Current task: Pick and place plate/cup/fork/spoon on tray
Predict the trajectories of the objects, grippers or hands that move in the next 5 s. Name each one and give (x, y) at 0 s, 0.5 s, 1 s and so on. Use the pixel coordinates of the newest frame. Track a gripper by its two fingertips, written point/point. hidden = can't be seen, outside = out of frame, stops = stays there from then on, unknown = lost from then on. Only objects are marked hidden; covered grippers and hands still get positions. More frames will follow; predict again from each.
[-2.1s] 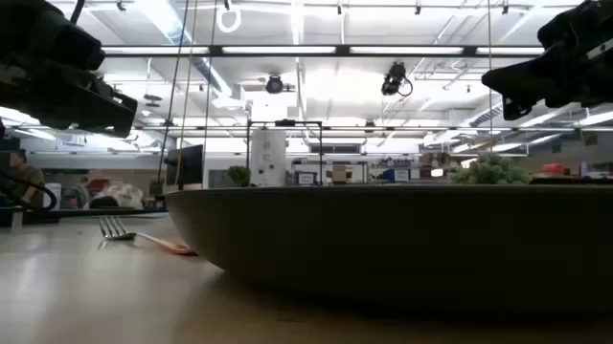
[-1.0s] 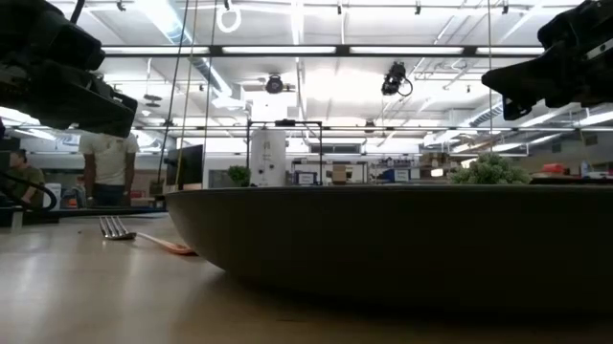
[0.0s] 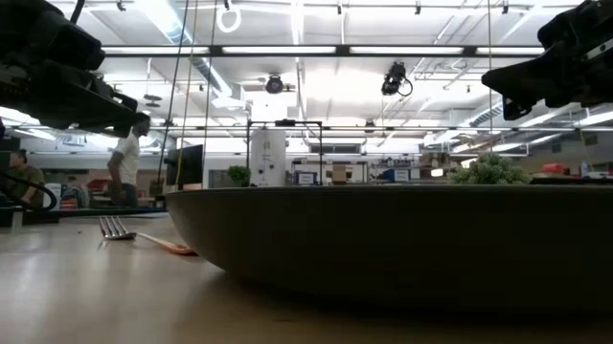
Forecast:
robot's right gripper: (486, 79)/(483, 82) (485, 75)/(482, 77) (477, 29)/(475, 33) outside/(544, 1) (609, 71)/(609, 72) outside outside outside outside outside outside

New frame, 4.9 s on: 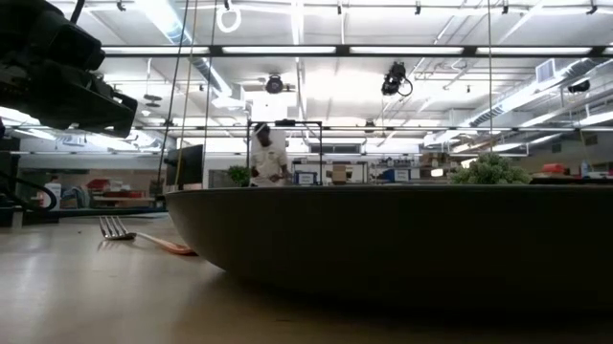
amber textured cup: hidden hidden hidden (410, 169) (421, 175) (430, 183) (433, 190) stops
robot's right gripper: outside (602, 101)/(599, 102) (455, 110)/(454, 110) (408, 155)/(408, 155) (428, 168)/(428, 168) (429, 171)/(429, 172) (433, 178)/(434, 179) (426, 166)/(430, 168) (383, 148)/(385, 149) (321, 124)/(324, 127) (282, 84)/(283, 92)

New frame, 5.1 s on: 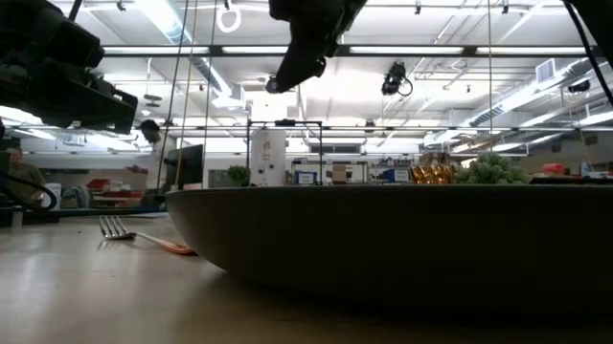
robot's left gripper: (129, 111)/(124, 109) (139, 68)/(134, 63) (142, 55)/(137, 49) (117, 68)/(113, 60) (105, 97)/(102, 90) (90, 121)/(86, 114) (84, 115)/(79, 108) (99, 119)/(95, 112) stops
robot's right gripper: (278, 78)/(279, 87) (251, 102)/(253, 106) (255, 131)/(257, 134) (283, 146)/(285, 143) (311, 141)/(311, 138) (334, 114)/(335, 116) (370, 60)/(366, 72) outside/(395, 1) outside/(525, 118) outside outside

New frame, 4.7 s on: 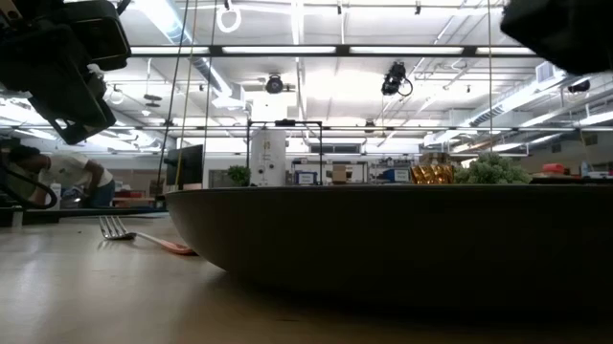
dark green plate: (450, 248) (458, 246) (440, 123) (409, 77) (376, 140) (407, 183) (419, 208) stops
robot's left gripper: (99, 119)/(96, 113) (99, 119)/(96, 113) (99, 119)/(96, 113) (109, 121)/(105, 115) (105, 121)/(102, 115) (108, 121)/(105, 116) (108, 121)/(105, 115) (108, 121)/(105, 115) (78, 108)/(72, 101) (123, 157)/(114, 153) (133, 198)/(104, 198)
robot's right gripper: outside outside outside (488, 51)/(485, 50) (407, 143)/(406, 142) (425, 191)/(425, 191) (423, 216)/(422, 213) (409, 209)/(408, 205) (366, 149)/(366, 148) (370, 95)/(367, 98) (373, 75)/(370, 80)

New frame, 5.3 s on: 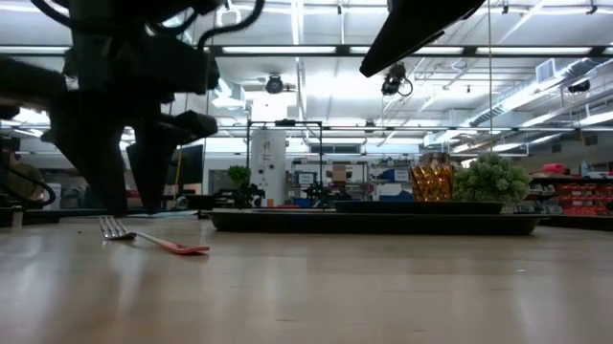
fork with orange handle: (151, 238) (151, 238) (190, 197) (230, 157) (285, 154) (295, 185) hidden hidden hidden hidden hidden
robot's left gripper: (150, 213)/(122, 215) (149, 238)/(125, 241) (139, 240)/(130, 241) (183, 165)/(182, 165) (275, 151)/(274, 152) (287, 179)/(286, 179) (303, 209)/(301, 209) (304, 208)/(297, 211) (303, 184)/(292, 190) (282, 152)/(277, 157) (252, 161)/(253, 159)
robot's right gripper: (371, 69)/(368, 74) (365, 63)/(363, 68) (362, 60)/(360, 66) (362, 59)/(360, 65) (396, 30)/(392, 37) (383, 5)/(380, 13) outside/(362, 5) outside/(359, 0) outside/(365, 7) (383, 51)/(379, 47) (359, 89)/(359, 86)

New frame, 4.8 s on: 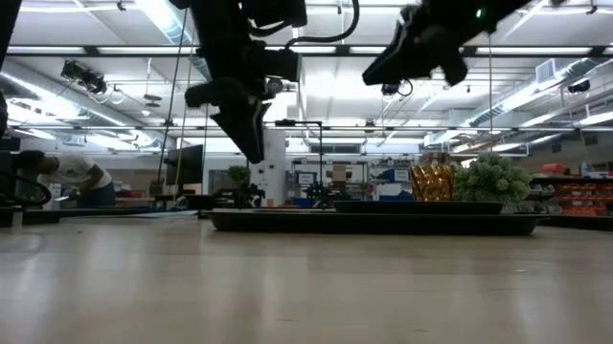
robot's left gripper: (259, 160)/(257, 162) (231, 151)/(238, 147) (154, 126)/(168, 118) outside outside outside outside outside outside outside outside
robot's right gripper: (366, 81)/(365, 76) (372, 106)/(371, 105) (445, 90)/(434, 89) (492, 87)/(473, 84) (523, 90)/(498, 86) (541, 82)/(512, 80) (560, 65)/(528, 65) (562, 61)/(529, 61) (580, 56)/(544, 56) stops

